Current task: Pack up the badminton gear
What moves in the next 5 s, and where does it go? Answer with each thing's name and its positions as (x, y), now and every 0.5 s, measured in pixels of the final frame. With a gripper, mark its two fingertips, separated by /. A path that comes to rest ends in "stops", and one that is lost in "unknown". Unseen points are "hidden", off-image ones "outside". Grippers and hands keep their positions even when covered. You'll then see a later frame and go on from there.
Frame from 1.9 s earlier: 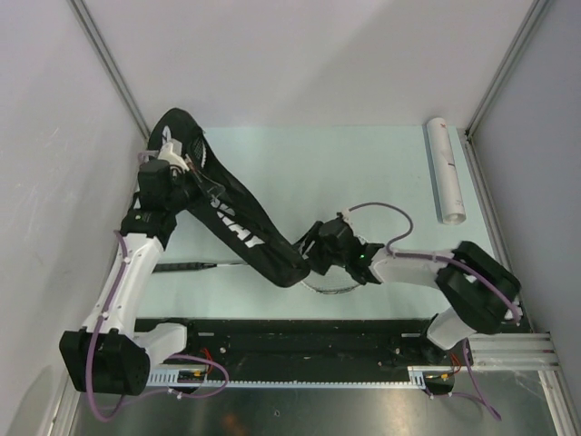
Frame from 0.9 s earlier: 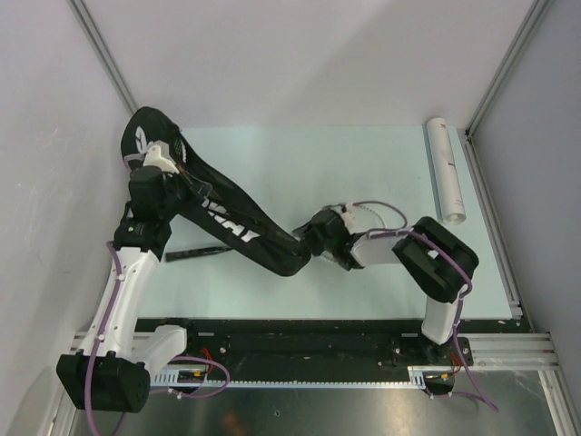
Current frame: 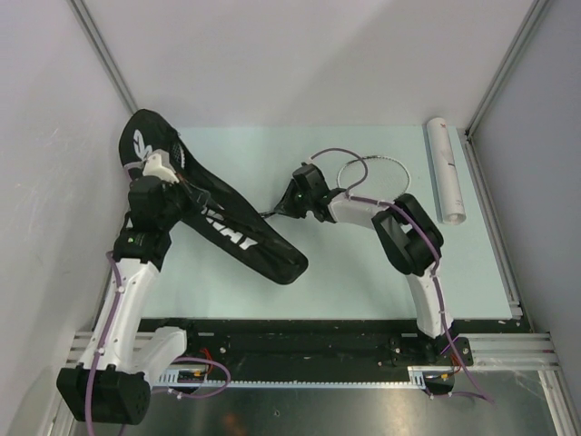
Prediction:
black Crossway racket bag: (200, 195) (198, 200) (201, 202) (217, 206) (227, 209) (225, 209) (223, 209) (235, 210) (241, 209) stops
badminton racket: (310, 201) (309, 203) (328, 218) (340, 230) (347, 238) (341, 233) (325, 225) (322, 210) (323, 221) (326, 229) (329, 230)
robot's left gripper: (207, 192)/(207, 192) (204, 192)/(204, 192) (208, 195)/(208, 195) (223, 203)/(223, 203) (225, 199)/(225, 199) (225, 200)/(225, 200) (224, 200)/(224, 200) (237, 200)/(237, 200) (241, 199)/(241, 199) stops
robot's right gripper: (276, 210)/(279, 211) (257, 209)/(261, 211) (280, 237)/(284, 237) (300, 248)/(319, 252) (310, 250)/(329, 266) (306, 246)/(318, 256) (313, 247)/(313, 247) (329, 230)/(329, 230) (330, 233)/(330, 233) (341, 240)/(341, 240) (339, 255)/(345, 253)

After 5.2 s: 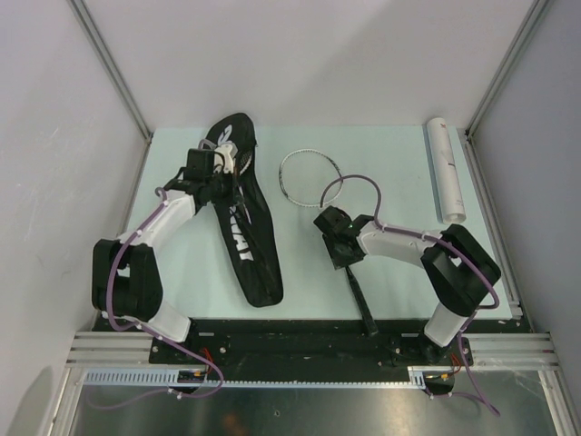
black Crossway racket bag: (244, 210) (245, 210) (241, 207) (243, 208) (252, 214) (263, 219) (264, 213) (261, 211) stops
badminton racket: (330, 231) (324, 222) (321, 207) (310, 223) (296, 232) (285, 225) (277, 208) (272, 207) (268, 208) stops
robot's left gripper: (243, 200)/(243, 200) (245, 201)/(245, 201) (240, 201)/(240, 201) (240, 201)/(240, 201) (260, 206)/(260, 206) (280, 216)/(280, 216) (263, 213)/(284, 215) (240, 264)/(262, 254) (259, 275)/(263, 273) stops
robot's right gripper: (341, 265)/(349, 262) (342, 252)/(342, 252) (342, 246)/(342, 246) (335, 263)/(335, 263) (307, 255)/(307, 255) (294, 232)/(294, 232) (286, 229)/(286, 229) (283, 225)/(283, 225) (273, 231)/(273, 231) (293, 262)/(302, 261) (291, 277)/(291, 277)

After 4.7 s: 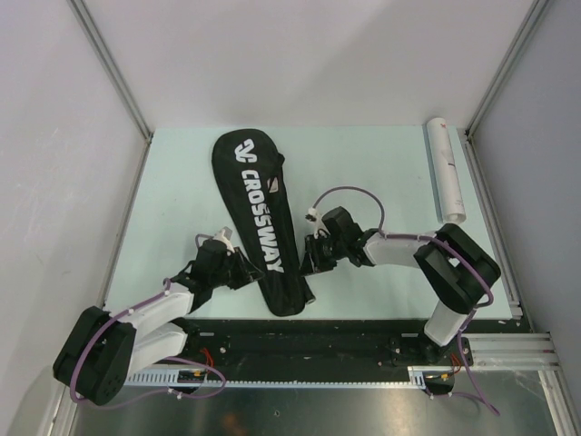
robot's left gripper: (261, 275)/(263, 274) (263, 276)/(263, 276) (256, 284)/(269, 278) (262, 295)/(269, 291) (266, 298)/(266, 297) (269, 296)/(269, 296) stops
robot's right gripper: (299, 275)/(302, 274) (284, 269)/(284, 269) (299, 268)/(306, 268) (306, 306)/(316, 301) (299, 301)/(302, 300) (287, 303)/(294, 302) (303, 295)/(308, 294) (295, 295)/(297, 295) (299, 237)/(312, 241) (279, 207)/(291, 211) (279, 208)/(280, 209)

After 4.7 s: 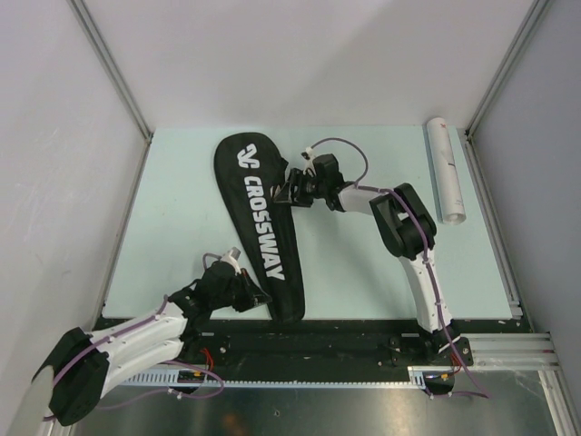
black Crossway racket bag: (261, 214) (270, 212) (278, 211) (283, 214) (289, 224) (293, 236) (296, 239) (299, 244) (301, 248) stops
robot's left gripper: (270, 298)/(270, 298) (266, 270)/(280, 268) (273, 239)/(294, 239) (279, 231)/(298, 235) (285, 237)/(285, 237) (288, 259)/(288, 259) (291, 263)/(291, 263) (295, 264)/(295, 264) stops
robot's right gripper: (275, 202)/(285, 204) (281, 203)/(281, 203) (290, 198)/(290, 198) (289, 197)/(289, 197) (288, 191)/(312, 196) (362, 174)/(380, 187) (359, 189)/(369, 198) (366, 184)/(370, 185) (377, 192)/(383, 194) (369, 200)/(371, 201) (368, 197)/(371, 198)

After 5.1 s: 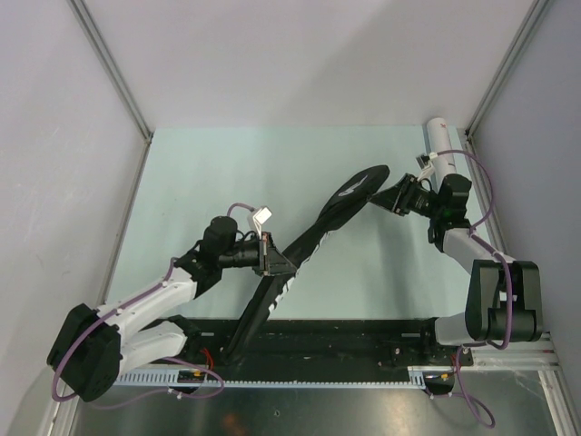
black Crossway racket bag: (301, 250) (305, 248) (308, 247) (308, 247) (305, 246) (293, 232) (249, 208) (225, 199) (223, 200) (252, 215) (269, 227)
robot's left gripper: (296, 268)/(296, 268) (296, 267)/(296, 267) (299, 271)/(299, 271) (293, 215)/(308, 219) (319, 195)/(335, 198) (308, 179)/(308, 179) (211, 147)/(211, 147) (197, 156)/(197, 156) (201, 156)/(201, 156) (243, 168)/(243, 168) (273, 180)/(273, 180)
robot's right gripper: (368, 197)/(371, 198) (364, 199)/(364, 199) (313, 221)/(313, 221) (312, 222)/(312, 222) (311, 223)/(311, 223) (298, 233)/(298, 233) (283, 273)/(283, 273) (297, 296)/(297, 296) (303, 294)/(321, 287) (302, 249)/(329, 239) (299, 244)/(326, 232)

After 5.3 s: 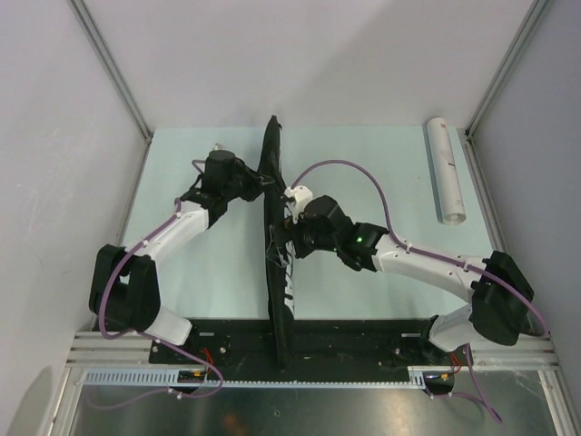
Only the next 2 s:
black Crossway racket bag: (278, 234) (280, 227) (305, 201) (315, 181) (315, 181)
robot's left gripper: (272, 180)/(272, 180) (259, 177)/(259, 177) (238, 208)/(245, 182) (225, 219)/(237, 200) (254, 206)/(273, 202)
robot's right gripper: (268, 254)/(291, 239) (285, 241)/(288, 239) (335, 191)/(335, 191) (325, 203)/(340, 181) (326, 209)/(357, 199)

